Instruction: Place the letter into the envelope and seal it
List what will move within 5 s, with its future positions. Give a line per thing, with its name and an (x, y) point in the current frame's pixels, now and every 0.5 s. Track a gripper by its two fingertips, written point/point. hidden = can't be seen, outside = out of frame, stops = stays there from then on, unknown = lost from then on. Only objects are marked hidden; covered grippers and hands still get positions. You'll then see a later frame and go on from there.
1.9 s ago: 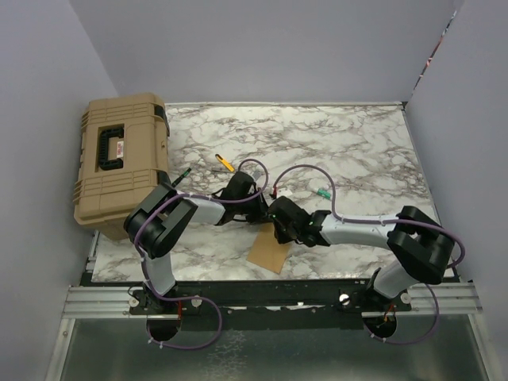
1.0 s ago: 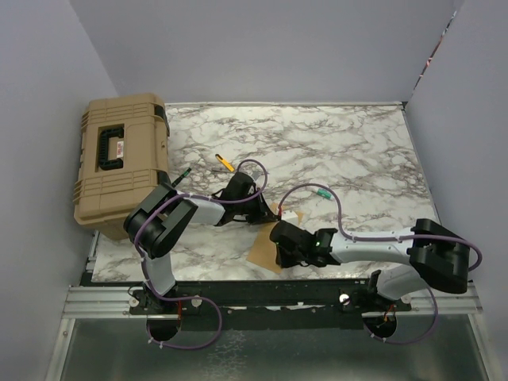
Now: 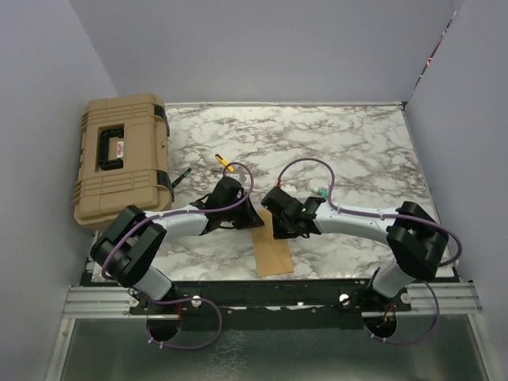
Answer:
robot's left gripper: (264, 223)/(264, 223) (259, 231)/(259, 231) (258, 230)/(258, 230) (252, 226)/(252, 226) (262, 214)/(262, 214) (275, 214)/(275, 214) (278, 224)/(278, 224) (274, 224)/(274, 224) (270, 223)/(270, 223) stops

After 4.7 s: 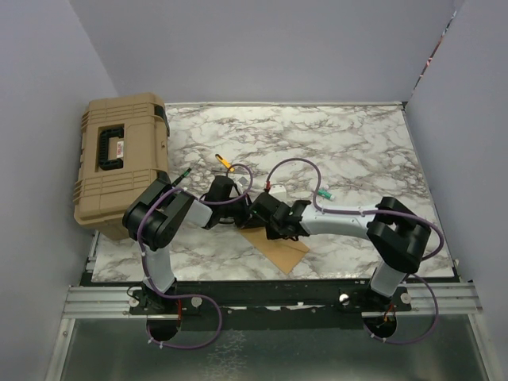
robot's right gripper: (272, 235)/(272, 235) (278, 241)/(279, 241) (282, 237)/(285, 237) (276, 232)/(278, 231) (281, 237)/(283, 236) (285, 241)/(285, 241) (294, 246)/(294, 246) (268, 225)/(269, 225) (269, 230)/(269, 230) (274, 234)/(275, 234) (295, 242)/(297, 241)

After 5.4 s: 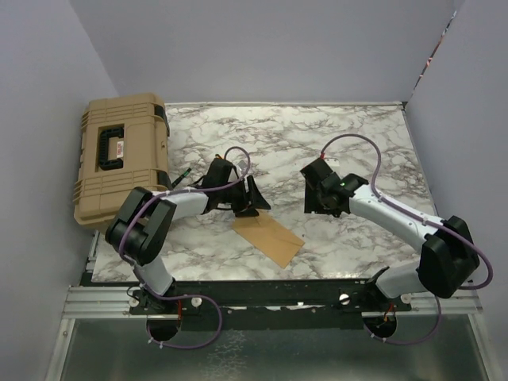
green and white glue stick: hidden (325, 194) (325, 194) (325, 194) (325, 194) (305, 171) (303, 167) (306, 171) (308, 175) (307, 172) (305, 167)
robot's left gripper: (261, 213)/(270, 208) (238, 198)/(258, 192) (227, 189)/(249, 185) (226, 188)/(248, 184) (227, 188)/(249, 184) (243, 168)/(260, 167) (289, 171)/(298, 180) (307, 172)/(311, 176) (316, 175)/(317, 176) (313, 166)/(314, 166) (312, 164)/(313, 164)
robot's right gripper: (309, 209)/(327, 210) (324, 197)/(341, 197) (323, 201)/(337, 198) (323, 199)/(335, 195) (322, 198)/(325, 197) (302, 174)/(304, 172) (300, 174)/(301, 172) (305, 186)/(304, 184) (304, 187)/(304, 184) (307, 190)/(305, 187) (305, 183)/(304, 182)

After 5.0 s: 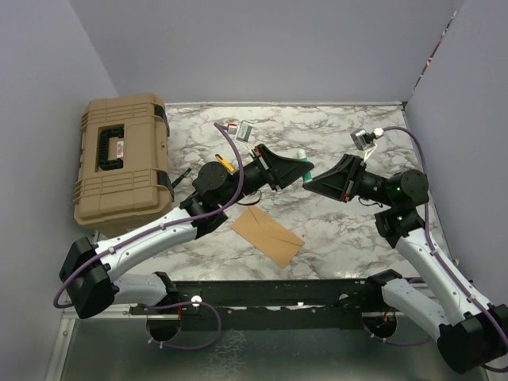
green and white glue stick: (305, 167) (307, 154) (310, 140) (311, 138) (312, 151) (311, 150) (306, 132) (308, 127) (307, 144) (307, 155) (305, 149)
robot's left gripper: (312, 164)/(313, 164) (308, 151)/(310, 151) (309, 134)/(311, 133) (312, 135)/(314, 134) (318, 152)/(319, 153) (318, 149)/(319, 150) (309, 126)/(311, 126) (310, 115)/(312, 113) (313, 140)/(314, 140) (314, 153)/(315, 154) (313, 151)/(313, 152)
robot's right gripper: (305, 183)/(304, 182) (305, 167)/(306, 165) (312, 146)/(315, 144) (308, 162)/(317, 157) (311, 168)/(310, 168) (308, 167)/(307, 166) (306, 141)/(308, 137) (302, 139)/(318, 127) (312, 173)/(318, 168) (306, 173)/(304, 170) (302, 169)/(301, 167)

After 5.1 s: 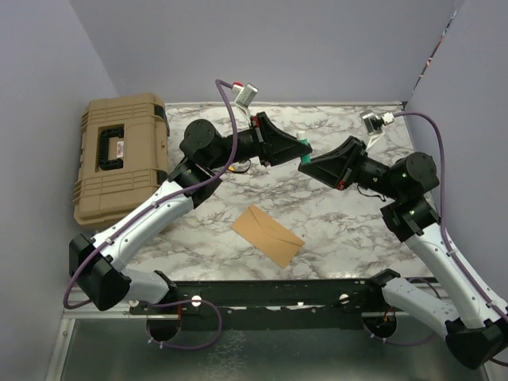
green and white glue stick: (304, 148) (299, 136) (296, 140) (292, 140) (296, 147) (293, 141) (287, 125) (283, 127) (279, 134) (255, 150) (247, 162)
robot's left gripper: (311, 147)/(312, 148) (302, 130)/(304, 128) (300, 132)/(302, 131) (299, 137)/(300, 137) (302, 145)/(302, 146) (301, 140)/(301, 140) (292, 122)/(293, 121) (292, 134)/(297, 132) (293, 140)/(294, 140) (255, 153)/(258, 153) (251, 167)/(254, 167)
robot's right gripper: (300, 164)/(300, 163) (300, 142)/(303, 140) (293, 148)/(302, 143) (298, 164)/(300, 161) (295, 162)/(293, 161) (291, 160)/(290, 160) (285, 141)/(286, 140) (285, 143)/(285, 143) (288, 155)/(292, 153) (311, 173)/(328, 179) (320, 191)/(339, 196)

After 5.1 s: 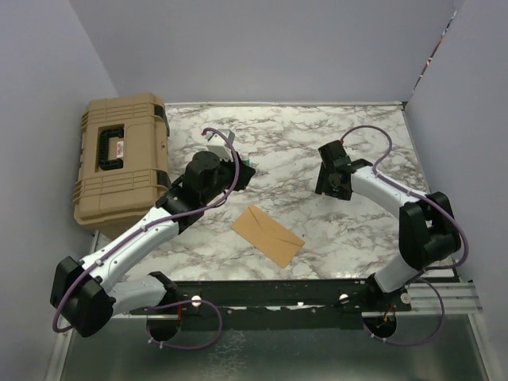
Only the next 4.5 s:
green and white glue stick: (246, 164) (245, 168) (246, 168) (249, 168) (260, 164) (274, 167) (285, 178) (289, 183) hidden hidden
robot's left gripper: (251, 169)/(254, 170) (251, 172)/(253, 172) (252, 172)/(254, 172) (254, 174)/(256, 174) (264, 168)/(266, 169) (288, 170)/(289, 172) (297, 176)/(298, 178) (296, 185)/(297, 188) (297, 191)/(298, 194) (299, 193)/(299, 196)
robot's right gripper: (322, 192)/(339, 197) (321, 185)/(334, 188) (322, 183)/(333, 185) (326, 187)/(329, 188) (329, 179)/(331, 179) (331, 192)/(333, 193) (329, 190)/(330, 190) (318, 184)/(320, 185) (312, 184)/(313, 185) (309, 186)/(310, 187)

